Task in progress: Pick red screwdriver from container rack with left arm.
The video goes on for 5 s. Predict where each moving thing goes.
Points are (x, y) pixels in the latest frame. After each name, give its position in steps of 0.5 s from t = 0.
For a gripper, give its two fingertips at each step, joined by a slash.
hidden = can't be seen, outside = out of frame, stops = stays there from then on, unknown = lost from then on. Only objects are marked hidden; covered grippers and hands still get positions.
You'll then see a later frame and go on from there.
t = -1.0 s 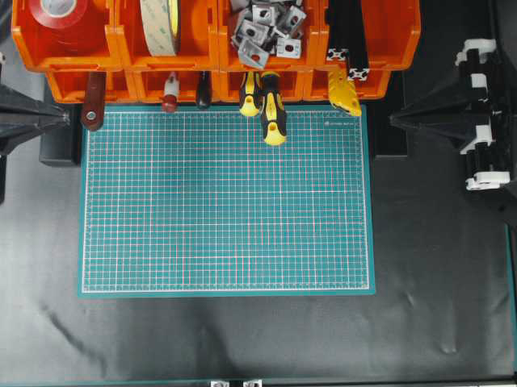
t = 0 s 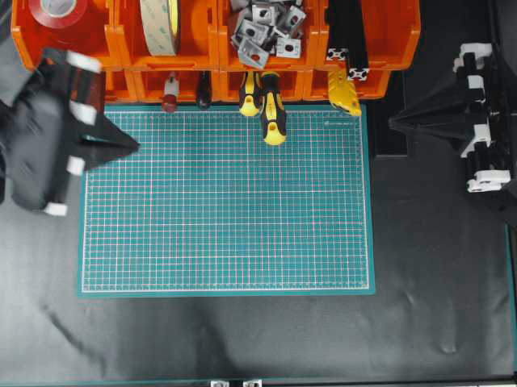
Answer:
red screwdriver: (172, 71) (172, 71) (172, 71) (172, 71) (172, 71) (173, 70) (173, 70) (175, 74) (179, 85) (176, 142) (145, 209)
robot's left gripper: (137, 141)/(136, 146) (166, 140)/(166, 146) (167, 133)/(168, 138) (170, 124)/(172, 132) (165, 91)/(173, 143) (170, 76)/(179, 130) (170, 74)/(177, 126) (174, 88)/(178, 112) (177, 103)/(180, 124) (157, 162)/(160, 185) (113, 241)/(116, 262)
robot's right gripper: (395, 129)/(395, 119) (400, 131)/(400, 121) (416, 132)/(415, 123) (418, 140)/(417, 130) (418, 143)/(417, 133) (419, 143)/(417, 134) (421, 143)/(420, 133) (422, 143)/(420, 133) (422, 142)/(421, 133) (429, 140)/(428, 131) (432, 139)/(431, 129)

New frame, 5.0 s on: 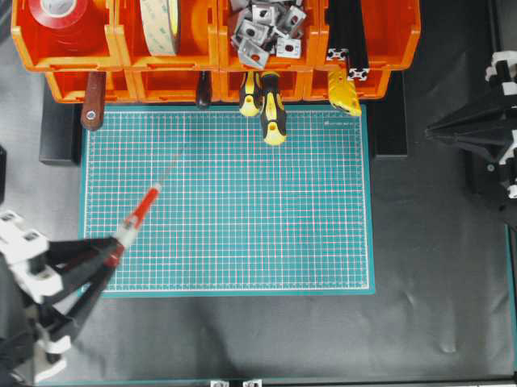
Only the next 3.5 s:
red screwdriver: (144, 210) (207, 200) (228, 176) (234, 172) (230, 183) (227, 189) stops
robot's left gripper: (112, 240)/(115, 261) (181, 215)/(178, 236) (217, 180)/(213, 199) (223, 180)/(219, 199) (225, 182)/(214, 237) (200, 175)/(197, 236) (89, 123)/(87, 195) (32, 97)/(24, 169)
robot's right gripper: (432, 139)/(431, 129) (438, 133)/(436, 124) (439, 122)/(438, 113) (440, 123)/(439, 115) (441, 122)/(440, 114) stops

